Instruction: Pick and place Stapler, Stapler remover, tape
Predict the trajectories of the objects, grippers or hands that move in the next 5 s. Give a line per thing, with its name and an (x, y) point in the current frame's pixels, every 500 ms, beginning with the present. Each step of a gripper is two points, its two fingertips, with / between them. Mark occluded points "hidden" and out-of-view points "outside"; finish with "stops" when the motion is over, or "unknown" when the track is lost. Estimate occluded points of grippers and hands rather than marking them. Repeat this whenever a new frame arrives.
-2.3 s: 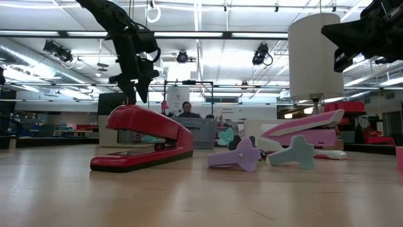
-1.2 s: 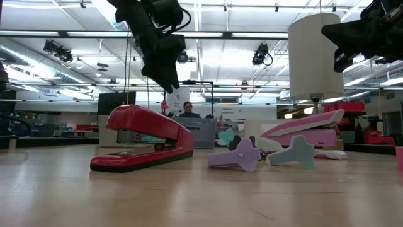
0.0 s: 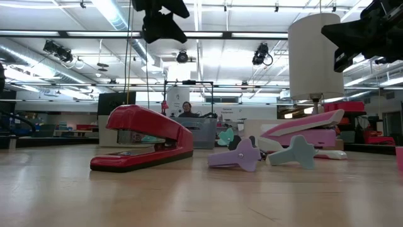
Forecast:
robot's left gripper: (184, 39)/(186, 17) (186, 30)/(187, 5) (177, 28)/outside (175, 29)/outside (148, 56)/(152, 34) (122, 51)/(136, 37) (135, 68)/(155, 58) (132, 95)/(167, 86) (151, 110)/(189, 99) (145, 128)/(185, 122) (137, 133)/(175, 128)

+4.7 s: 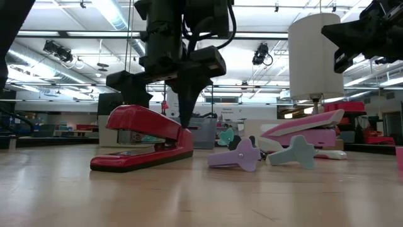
red stapler: (144, 139) (144, 139) (143, 139) (143, 139) (144, 129) (146, 117) (152, 100) (163, 78) (175, 77) (186, 81) (192, 102)
robot's left gripper: (141, 133)/(181, 128) (140, 132)/(172, 129) (145, 132)/(167, 129) (145, 132)/(166, 129) (141, 130)/(161, 127) (147, 114)/(164, 112) (150, 99)/(164, 97) (164, 72)/(175, 69) (169, 71)/(178, 68) (181, 76)/(189, 73) (187, 99)/(195, 96)

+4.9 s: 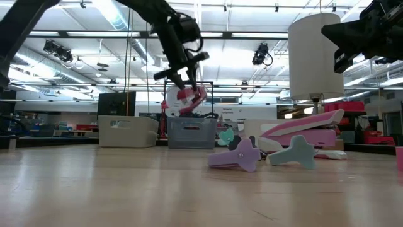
red stapler: (192, 99) (190, 115) (188, 121) (185, 128) (183, 132) stops
robot's left gripper: (188, 93)/(196, 90) (187, 111)/(195, 108) (184, 116)/(192, 114) (183, 118)/(193, 115) (184, 118)/(195, 115) (194, 103)/(205, 98) (209, 92)/(218, 87) (219, 87)/(225, 81) (231, 78)/(233, 71) (244, 64)/(243, 54) (239, 85)/(236, 78)

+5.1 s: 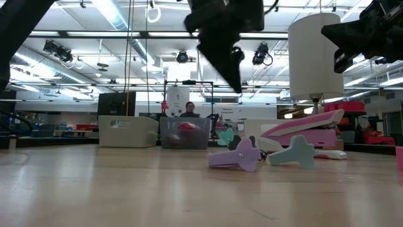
teal staple remover: (226, 137) (226, 137) (226, 137) (226, 137) (226, 137) (226, 137) (226, 137) (226, 137) (227, 140) (223, 137) (225, 122)
black staple remover: (244, 148) (244, 148) (244, 148) (244, 148) (244, 148) (244, 148) (244, 148) (244, 148) (246, 146) (236, 145) (231, 146)
robot's left gripper: (237, 92)/(231, 86) (232, 86)/(224, 81) (245, 86)/(239, 82) (241, 103)/(232, 100) (242, 112)/(233, 112) (241, 130)/(232, 130) (236, 136)/(230, 136) (232, 138)/(229, 138) (231, 138)/(230, 138) (227, 137)/(227, 137) (212, 116)/(212, 116)

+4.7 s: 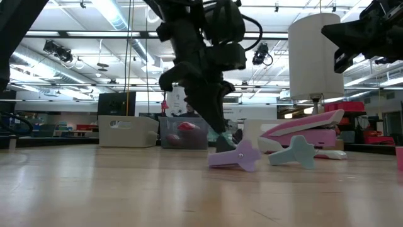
teal staple remover: (220, 136) (228, 113) (236, 91) (244, 70) (252, 36) (261, 7) (263, 1) (257, 9) (252, 16) (251, 17) (250, 19)
robot's left gripper: (220, 131)/(220, 131) (209, 109)/(209, 109) (231, 88)/(231, 88) (242, 66)/(242, 66) (252, 26)/(253, 26) outside outside outside (248, 8)/(248, 8) stops
robot's right gripper: (323, 31)/(321, 33) (323, 31)/(321, 33) (323, 31)/(321, 33) (323, 31)/(321, 33) (323, 31)/(321, 33) (323, 31)/(321, 33) (319, 31)/(318, 32) (319, 21)/(319, 23) (319, 12)/(319, 13) outside outside/(276, 7)

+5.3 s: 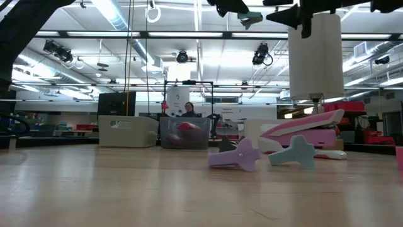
teal staple remover: (250, 19) (249, 19) (248, 20) (248, 22) (249, 22) (249, 23) (252, 39) (258, 61) (261, 77) hidden hidden
robot's left gripper: (246, 10)/(246, 10) (245, 11)/(245, 11) (245, 11)/(245, 11) (245, 13)/(245, 12) (245, 13)/(245, 12) (245, 14)/(245, 11) (240, 2)/outside outside stops
robot's right gripper: (262, 4)/(266, 17) (245, 10)/(249, 23) (244, 19)/(247, 28) (245, 23)/(245, 25) (245, 24)/(245, 24) (245, 25)/(245, 25) (246, 30)/(246, 30) (258, 63)/(258, 63) (258, 89)/(258, 89) (259, 103)/(259, 103) (258, 105)/(260, 106)

